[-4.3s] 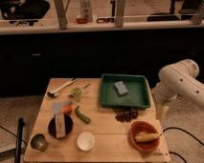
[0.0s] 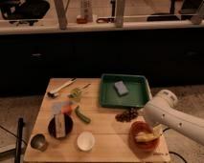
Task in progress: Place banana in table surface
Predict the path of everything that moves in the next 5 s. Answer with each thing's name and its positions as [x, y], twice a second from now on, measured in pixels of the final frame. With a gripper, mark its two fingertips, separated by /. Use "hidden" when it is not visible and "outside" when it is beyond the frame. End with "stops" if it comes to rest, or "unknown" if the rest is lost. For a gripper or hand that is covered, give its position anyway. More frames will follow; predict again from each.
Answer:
yellow banana: [148, 138] [148, 138] [148, 138] [148, 138] [148, 138] [148, 138] [147, 137] [147, 137] [146, 136] [145, 135] [142, 133]
robot's right gripper: [155, 135]/[140, 114] [155, 136]/[139, 116] [155, 136]/[138, 117] [156, 137]/[141, 116] [155, 139]/[144, 120] [155, 143]/[143, 123] [154, 145]/[143, 125] [153, 146]/[143, 128] [148, 139]/[146, 134] [146, 136]/[146, 135] [145, 133]/[144, 132]

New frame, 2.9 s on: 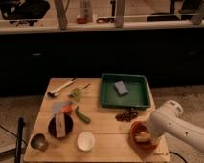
yellow banana: [148, 138] [147, 137] [146, 136] [145, 135] [142, 133] [139, 131] [136, 130] [133, 131] [130, 132] [127, 133] [124, 134]
robot's right gripper: [155, 145]/[143, 125] [154, 146]/[143, 126] [149, 140]/[145, 133] [146, 136]/[146, 135] [146, 134]/[145, 133] [142, 131]/[141, 129] [136, 127]/[135, 126] [130, 127]/[129, 126] [126, 130]/[125, 129] [121, 132]/[120, 131] [115, 134]/[114, 133]

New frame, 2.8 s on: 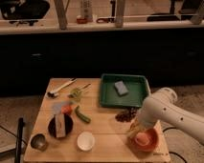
yellow banana: [137, 130] [134, 131] [131, 131] [128, 132] [125, 133] [122, 134] [119, 135] [116, 136] [113, 137] [110, 138] [107, 139]
robot's right gripper: [139, 129]/[138, 127] [131, 126]/[130, 125] [127, 129]/[126, 128] [123, 131]/[121, 130] [118, 133]/[117, 132] [114, 135]/[113, 134] [112, 136]/[111, 135] [111, 136]/[110, 135] [110, 136]/[109, 135] stops

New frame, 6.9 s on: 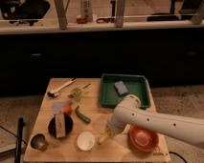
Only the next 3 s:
yellow banana: [107, 137] [112, 140] [110, 140] stops

